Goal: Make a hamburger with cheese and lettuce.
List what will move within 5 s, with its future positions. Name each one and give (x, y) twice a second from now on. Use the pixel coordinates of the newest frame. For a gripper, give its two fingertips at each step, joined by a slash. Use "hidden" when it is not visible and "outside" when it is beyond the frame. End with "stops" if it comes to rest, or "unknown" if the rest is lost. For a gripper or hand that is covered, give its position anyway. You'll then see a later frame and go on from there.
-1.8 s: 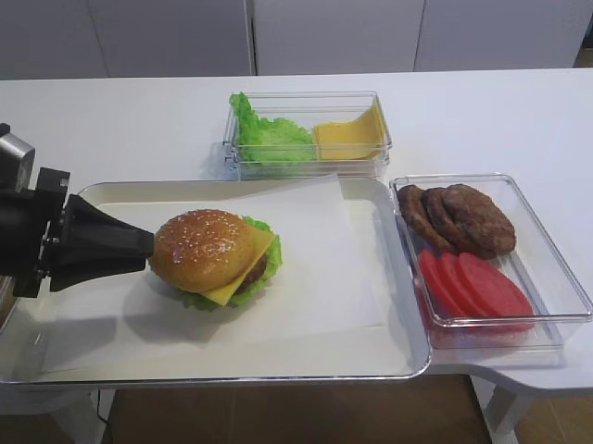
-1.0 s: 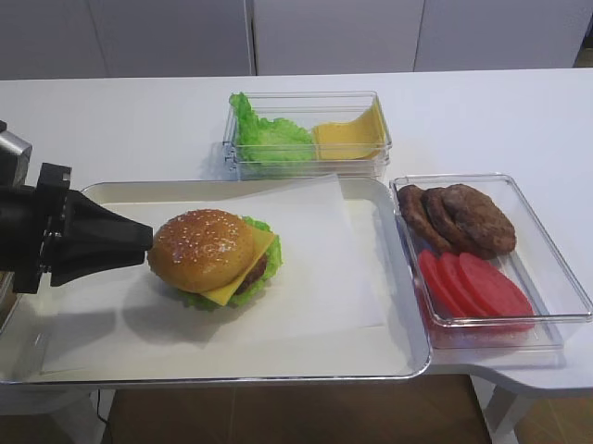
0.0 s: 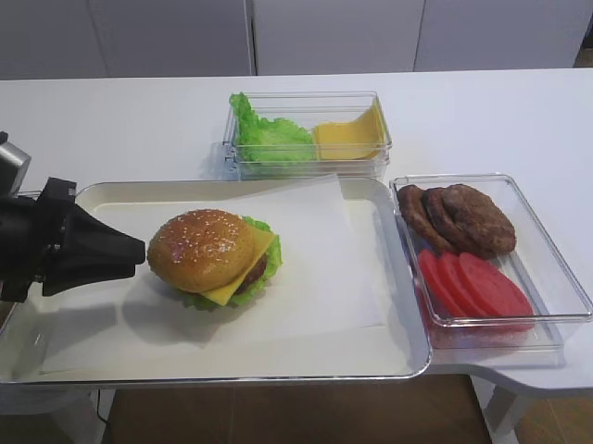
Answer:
robot's left gripper: (133, 269)/(141, 259) (131, 269)/(139, 258) (150, 273)/(158, 263) (154, 264)/(161, 253) (157, 257)/(164, 247) (158, 225)/(164, 215) (116, 200)/(126, 194) (5, 207)/(21, 205) outside outside outside

